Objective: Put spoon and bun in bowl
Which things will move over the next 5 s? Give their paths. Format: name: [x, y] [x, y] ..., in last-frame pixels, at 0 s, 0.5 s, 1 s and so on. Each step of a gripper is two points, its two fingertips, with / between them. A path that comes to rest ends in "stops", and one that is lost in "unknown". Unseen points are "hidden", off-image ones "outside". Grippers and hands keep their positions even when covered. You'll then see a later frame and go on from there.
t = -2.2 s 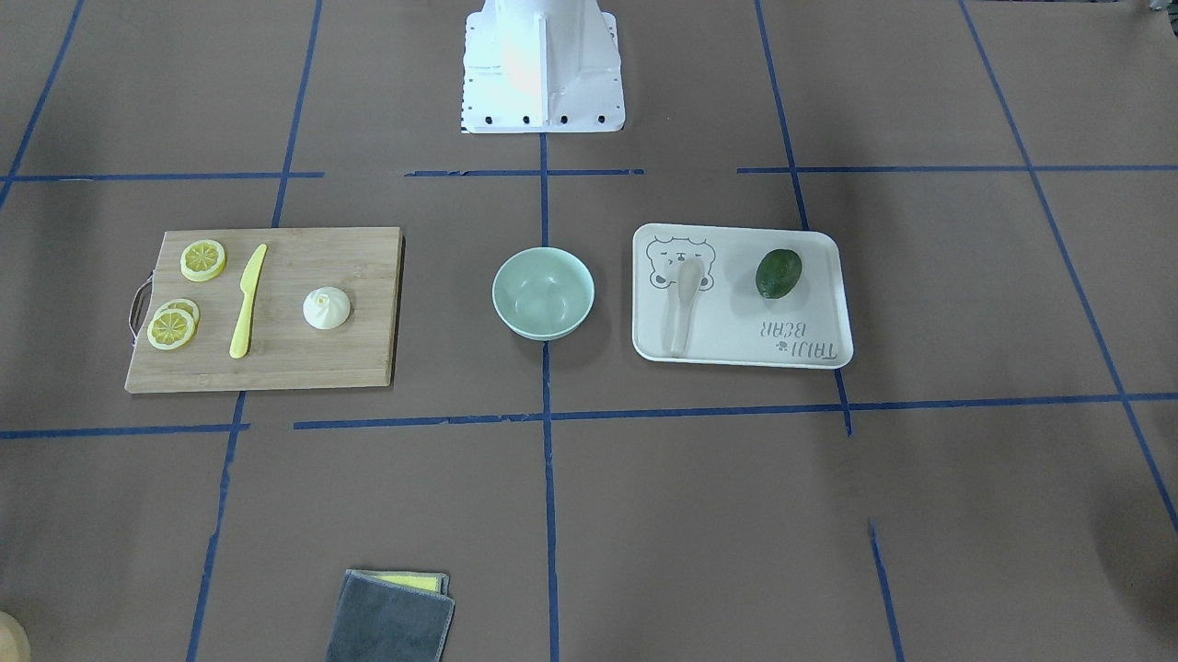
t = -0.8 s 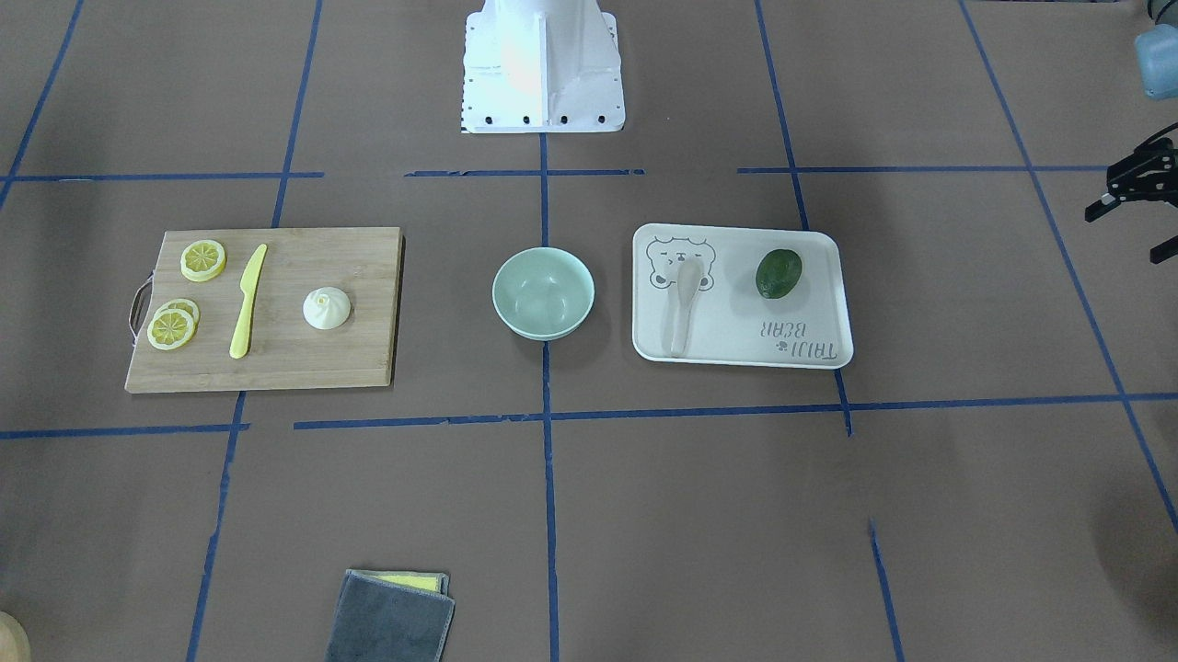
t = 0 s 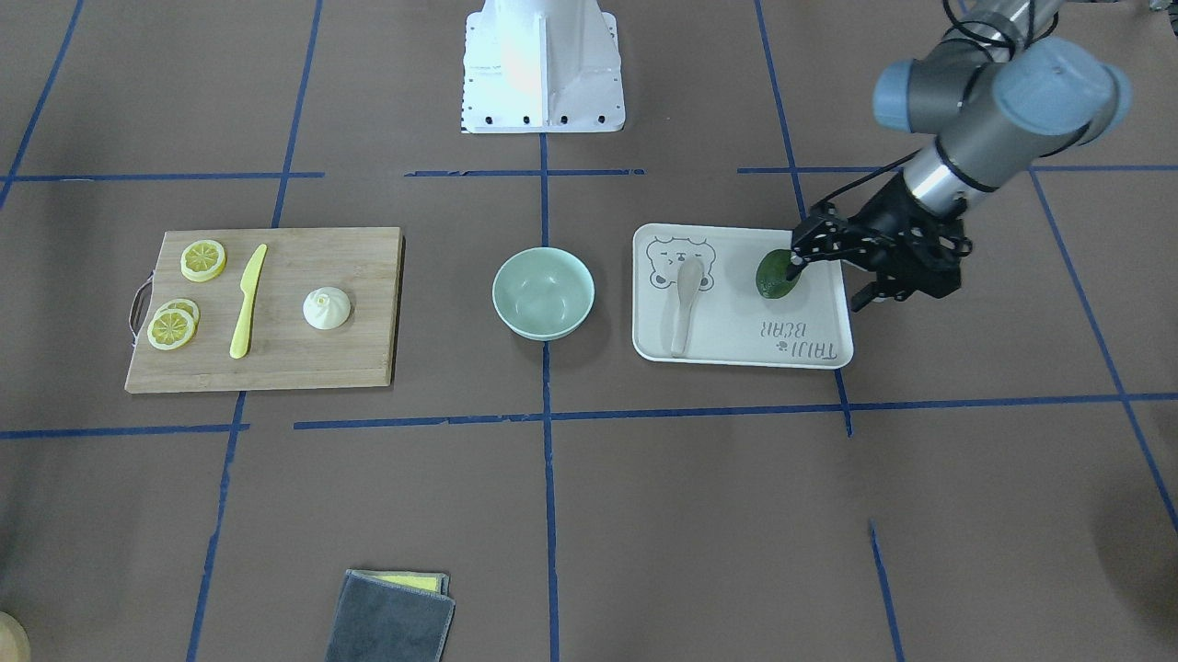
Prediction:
white spoon: [687, 302] [687, 302] [687, 302] [685, 302] [680, 302] [632, 300] [580, 301] [561, 308] [542, 314] stops
robot's left gripper: [854, 305]/[793, 276] [725, 314]/[666, 292] [712, 331]/[662, 315] [701, 334]/[671, 325] [684, 329]/[678, 327] [633, 317]/[628, 315] [552, 314]/[547, 312] [540, 320]/[526, 315] [573, 328]/[519, 308] [673, 340]/[620, 314] [786, 316]/[730, 289]
robot's right gripper: outside outside outside outside outside outside outside outside outside [156, 260]/[89, 272] [322, 275]/[259, 280]

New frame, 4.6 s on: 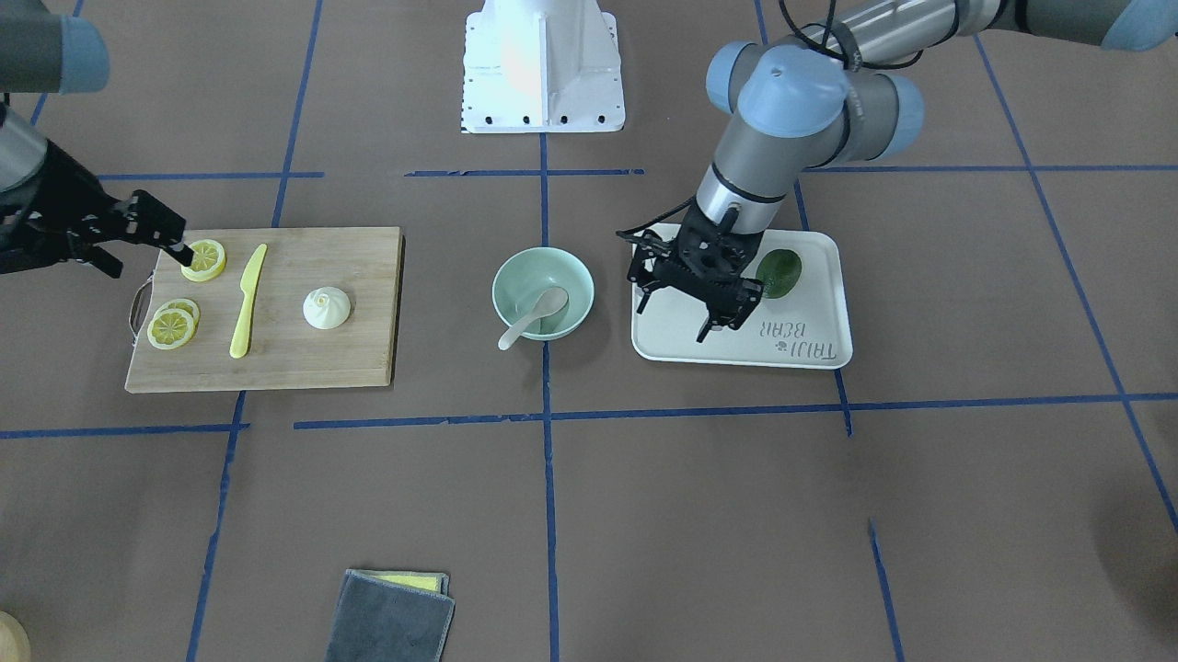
white round bun: [326, 307] [326, 307] [326, 307] [325, 308] [323, 308] [343, 305] [416, 292] [488, 279] [516, 277] [532, 278] [543, 279]
robot's left gripper: [693, 337]/[640, 311] [791, 314]/[735, 288] [800, 312]/[742, 285] [800, 311]/[741, 283] [800, 310]/[741, 282] [801, 309]/[741, 281] [836, 298]/[774, 271] [937, 283]/[868, 256] [977, 281]/[906, 252] [979, 282]/[907, 252] [1021, 284]/[947, 254]
robot's right gripper: [185, 262]/[118, 273] [336, 278]/[273, 282] [361, 301]/[300, 301] [354, 310]/[299, 308] [345, 313]/[304, 312] [343, 312]/[312, 312] [391, 305]/[358, 304] [503, 283]/[470, 279] [548, 277]/[514, 272] [556, 277]/[506, 270] [517, 271]/[454, 264]

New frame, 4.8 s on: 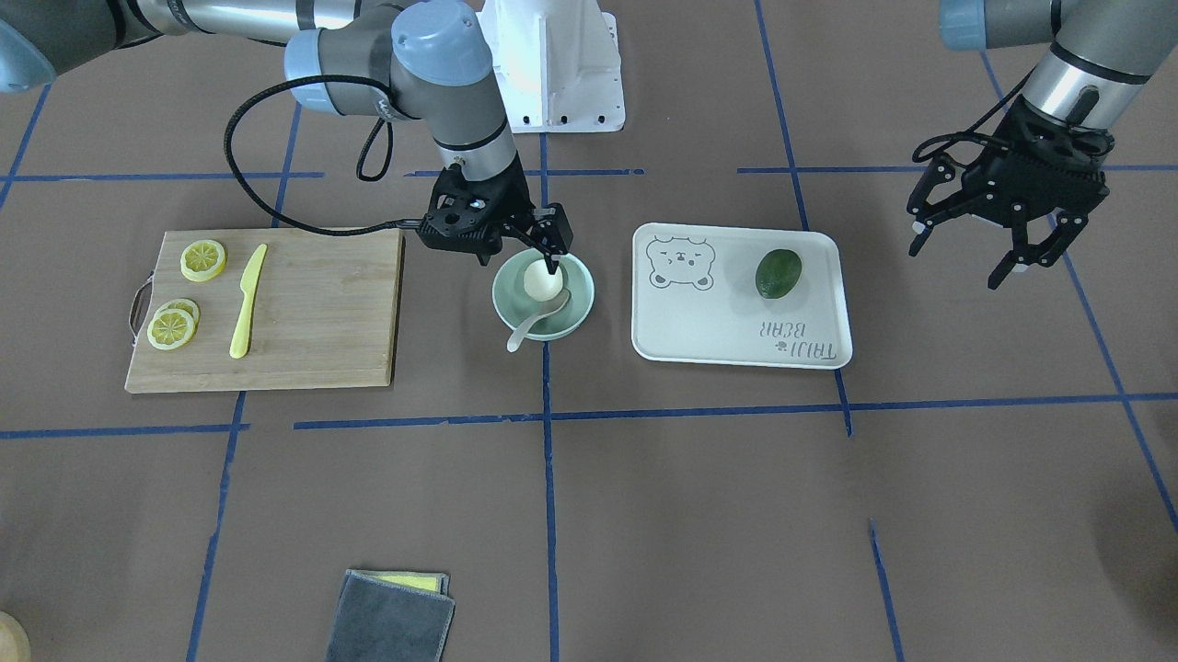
robot's left gripper: [989, 283]/[917, 253] outside/[1099, 249] outside outside outside outside outside outside outside stops
robot's right gripper: [549, 271]/[487, 264] [373, 283]/[306, 279] [41, 253]/outside outside outside outside outside outside outside outside outside

